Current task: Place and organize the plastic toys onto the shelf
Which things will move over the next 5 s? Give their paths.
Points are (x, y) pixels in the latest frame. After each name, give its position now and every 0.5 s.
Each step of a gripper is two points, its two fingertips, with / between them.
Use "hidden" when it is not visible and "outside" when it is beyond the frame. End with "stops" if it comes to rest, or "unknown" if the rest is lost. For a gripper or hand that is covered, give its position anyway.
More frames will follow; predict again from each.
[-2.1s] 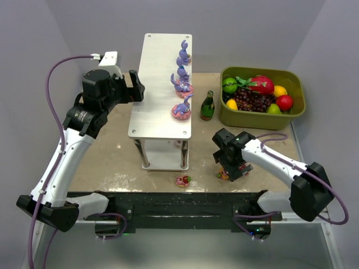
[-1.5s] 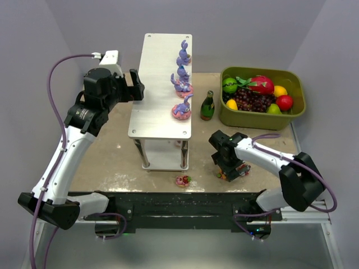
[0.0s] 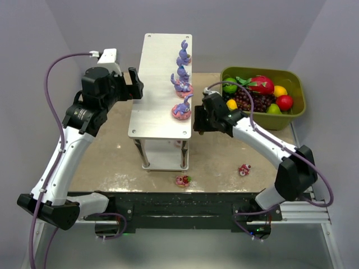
robot's right gripper: (195, 127)/(207, 127) (191, 126)/(201, 120) (190, 127)/(199, 120) (189, 126)/(196, 117) (186, 128)/(190, 119) (182, 127)/(185, 117) (182, 129)/(184, 119) (181, 130)/(183, 120) (178, 130)/(180, 120) (177, 127)/(179, 117) (177, 126)/(179, 115)

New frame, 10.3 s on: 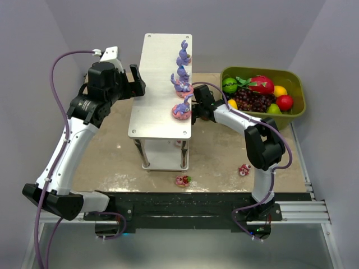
robot's left gripper: (122, 87)/(144, 84) (122, 87)/(144, 84) (122, 87)/(143, 84) (121, 86)/(143, 83) (121, 86)/(143, 83) (121, 85)/(143, 82) (122, 86)/(142, 82) (131, 91)/(141, 85) (142, 87)/(144, 85) (142, 87)/(143, 85) (138, 88)/(140, 86)
robot's right gripper: (178, 126)/(180, 116) (177, 126)/(180, 113) (177, 126)/(180, 113) (180, 127)/(184, 114) (181, 128)/(186, 115) (186, 123)/(192, 110) (193, 115)/(204, 104) (198, 114)/(210, 105) (200, 113)/(213, 105) (202, 114)/(215, 106) (215, 122)/(229, 120)

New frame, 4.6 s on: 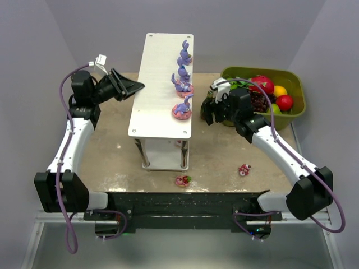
white two-tier shelf: (163, 101) (160, 102) (159, 102) (157, 102) (155, 102) stops
green bin of plastic fruit: (261, 98) (261, 98) (261, 96) (262, 91) (263, 86) (264, 81) stops
green glass bottle: (208, 108) (208, 108) (208, 108) (208, 108) (208, 108) (208, 108) (207, 104) (207, 99) (207, 94) stops
robot's left gripper: (141, 87)/(143, 85) (138, 88)/(140, 86) (136, 88)/(138, 86) (132, 87)/(134, 85) (130, 87)/(132, 84) (123, 87)/(130, 79) (109, 85)/(120, 77) (101, 89)/(114, 80) stops
robot's right gripper: (203, 114)/(216, 107) (218, 124)/(232, 123) (238, 124)/(250, 127) (249, 104)/(260, 108) (239, 99)/(249, 102) (204, 131)/(214, 132) (199, 124)/(208, 126) (200, 115)/(208, 117) (201, 107)/(209, 110) (199, 107)/(208, 110) (196, 133)/(208, 133)

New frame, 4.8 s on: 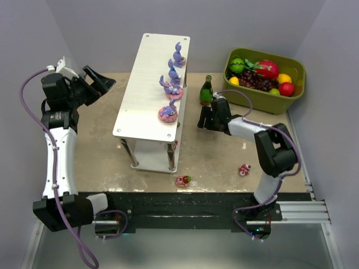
pink strawberry cake toy: (183, 181) (183, 181) (183, 181) (183, 181) (183, 180) (199, 163) (195, 123) (187, 108) hidden hidden hidden
robot's left gripper: (101, 91)/(114, 81) (103, 91)/(115, 80) (106, 95)/(117, 83) (106, 95)/(117, 83) (107, 96)/(117, 83) (107, 96)/(118, 83) (108, 95)/(118, 83) stops
robot's right gripper: (198, 125)/(210, 127) (190, 154)/(202, 151) (179, 175)/(191, 172) (180, 180)/(189, 178) (184, 178)/(189, 177) (199, 163)/(205, 163) (194, 120)/(199, 120) (183, 104)/(188, 103) (179, 98)/(184, 97) (178, 95)/(183, 95) (177, 96)/(187, 95)

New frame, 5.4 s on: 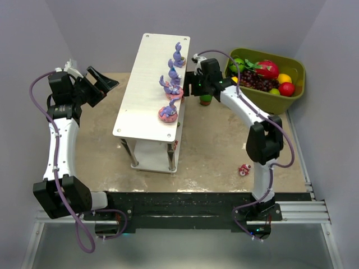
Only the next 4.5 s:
red and white bear toy: (244, 170) (244, 170) (244, 170) (244, 170) (244, 170) (238, 159) (222, 130) (200, 117) (185, 110) (182, 112)
robot's left gripper: (106, 94)/(117, 82) (106, 93)/(117, 82) (109, 101)/(120, 89) (111, 102)/(121, 90) (111, 100)/(121, 87) (111, 99)/(121, 87) (111, 99)/(120, 87) (109, 96)/(119, 84) stops
robot's right gripper: (181, 93)/(193, 92) (212, 116)/(226, 119) (237, 160)/(250, 170) (239, 165)/(251, 176) (238, 163)/(249, 172) (243, 165)/(248, 168) (219, 128)/(226, 128) (196, 109)/(201, 107) (182, 111)/(187, 107) (180, 111)/(184, 107)

